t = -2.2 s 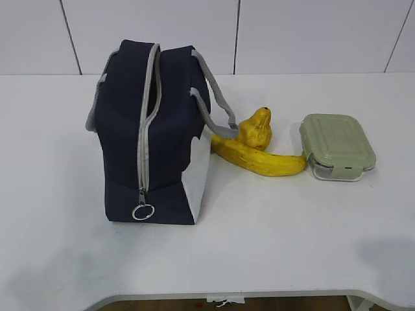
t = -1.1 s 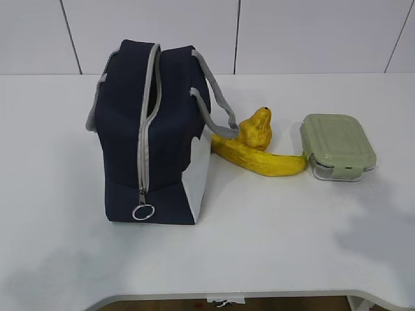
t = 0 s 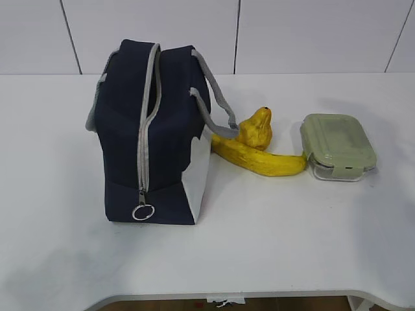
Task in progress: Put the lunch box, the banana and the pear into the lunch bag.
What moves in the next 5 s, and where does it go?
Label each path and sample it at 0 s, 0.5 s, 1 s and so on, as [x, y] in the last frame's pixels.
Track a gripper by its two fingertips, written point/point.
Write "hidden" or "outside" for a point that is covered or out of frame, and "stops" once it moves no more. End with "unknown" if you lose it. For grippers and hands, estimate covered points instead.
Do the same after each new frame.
lunch box with green lid: [338, 147] [338, 147] [338, 147] [338, 147] [338, 147] [338, 147] [338, 147] [338, 147] [336, 147] [334, 147] [333, 138]
robot's right gripper: outside outside [410, 151]/outside [403, 132]/outside [376, 121]/[389, 141] [354, 130]/[367, 149] [352, 134]/[364, 152] [352, 135]/[363, 151] [349, 136]/[359, 151] [349, 136]/[357, 148] [354, 137]/[363, 150]

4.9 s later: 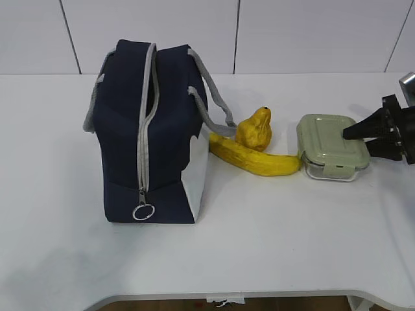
lunch box with green lid: [333, 147] [332, 107] [332, 67] [318, 34] [249, 28] [205, 29] [178, 33] [174, 78] [170, 102] [163, 117] [157, 132]
robot's left gripper: outside outside outside [7, 130]/[28, 117] [63, 69]/[82, 57] [107, 98]/[123, 90] [113, 98]/[114, 97] [113, 99]/[114, 99] [113, 96]/[114, 96] [111, 98]/[112, 98] [106, 103]/[107, 103]
robot's right gripper: [350, 138]/[358, 151] [370, 110]/[381, 125] [391, 48]/[401, 66] [340, 17]/[348, 38] [268, 3]/[277, 27] [227, 2]/[236, 27] [206, 3]/[218, 28] [191, 62]/[204, 80] [194, 87]/[209, 99] [164, 116]/[180, 126] [158, 131]/[173, 141]

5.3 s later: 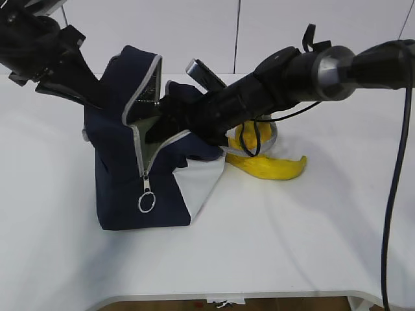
lunch box with green lid: [152, 141] [151, 144] [149, 147] [146, 148] stops
yellow banana: [261, 162] [261, 162] [261, 162] [261, 162] [261, 162] [261, 162] [261, 162] [261, 162] [261, 162] [265, 164] [270, 161]
robot's left gripper: [105, 104]/[106, 104] [104, 106]/[105, 106] [104, 106]/[105, 106] [96, 112]/[97, 112] [95, 114]/[95, 114] [94, 115]/[95, 115] [94, 115]/[95, 115] [94, 116]/[95, 116] stops
robot's right gripper: [154, 138]/[174, 149] [171, 119]/[198, 124] [187, 81]/[216, 82] [262, 97]/[289, 81] [281, 145]/[299, 122] [268, 165]/[284, 144] [262, 179]/[277, 158] [259, 179]/[274, 158] [263, 177]/[277, 156] [262, 179]/[273, 163] [265, 179]/[274, 169]

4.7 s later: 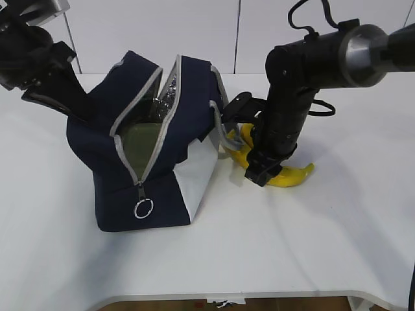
navy lunch bag: [146, 141] [145, 141] [144, 141] [144, 141] [145, 141] [147, 140] [151, 139] [156, 137] stops
lunch box with green lid: [144, 148] [143, 148] [141, 149] [141, 149] [141, 149] [145, 149] [151, 148] [158, 147] stops
yellow banana: [267, 165] [272, 158] [271, 133] [295, 89] [323, 44] [287, 55] [227, 80] [169, 105] [166, 115] [159, 116] [157, 118]
robot's left gripper: [91, 118]/[92, 118] [91, 118]/[92, 118] [90, 118]/[91, 118] [90, 119]/[91, 118] [90, 119]/[91, 119] [93, 117]/[94, 117] [109, 105]/[110, 105] [115, 99]/[116, 99] stops
robot's right gripper: [264, 181]/[273, 169] [265, 174]/[274, 164] [259, 147]/[269, 138] [280, 101]/[292, 91] [304, 60]/[320, 49] [223, 50]/[242, 53] [152, 42]/[169, 55] [153, 85]/[168, 95] [156, 100]/[172, 109] [159, 83]/[187, 93] [230, 66]/[259, 63]

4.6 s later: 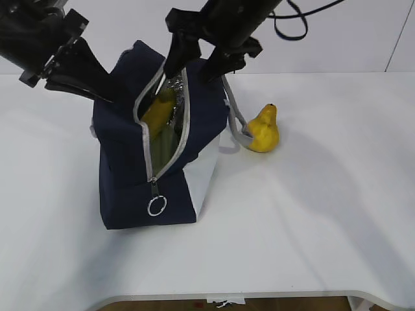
lunch box with green lid: [159, 147] [157, 148] [155, 149] stops
yellow banana: [158, 117] [157, 118] [156, 119] [156, 119] [155, 120] [151, 122] [151, 122] [151, 122] [151, 122] [153, 119] [157, 117]
yellow pear: [262, 131] [262, 131] [262, 131] [261, 131] [260, 126] [260, 83] [222, 52] [176, 66] [164, 111] [168, 129] [176, 129]
robot's left gripper: [116, 98]/[117, 97] [113, 101]/[114, 101] [111, 103]/[112, 102] [111, 103]/[112, 103] [110, 104]/[111, 104] [108, 107]/[109, 106] stops
robot's right gripper: [172, 74]/[201, 81] [241, 64]/[270, 61] [265, 82]/[293, 83] [255, 114]/[281, 116] [258, 115]/[272, 117] [264, 68]/[278, 71] outside/[248, 0] [178, 41]/[193, 49] [167, 81]/[186, 89] [189, 66]/[220, 70] [210, 92]/[236, 92]

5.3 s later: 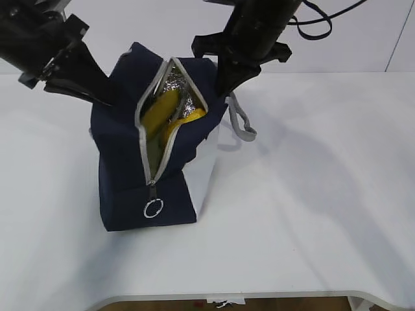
navy lunch bag: [156, 137] [202, 126] [205, 124] [204, 136] stops
yellow banana: [159, 115] [201, 104] [204, 104] [209, 107] stops
yellow pear: [181, 128] [216, 135] [218, 135] hidden hidden hidden hidden hidden hidden hidden hidden
robot's left gripper: [112, 103]/[113, 103] [165, 87]/[166, 87] [170, 86]/[171, 84] [149, 94]/[167, 80] [63, 87]/[87, 85] [18, 99]/[42, 100] stops
robot's right gripper: [223, 91]/[224, 91] [248, 63]/[248, 63] [249, 68]/[250, 68] [233, 47]/[264, 47] [263, 40]/[298, 40] [283, 93]/[317, 88] [274, 84]/[306, 76] [263, 110]/[290, 94] [261, 184]/[286, 164] [234, 209]/[256, 186] [216, 240]/[236, 219]

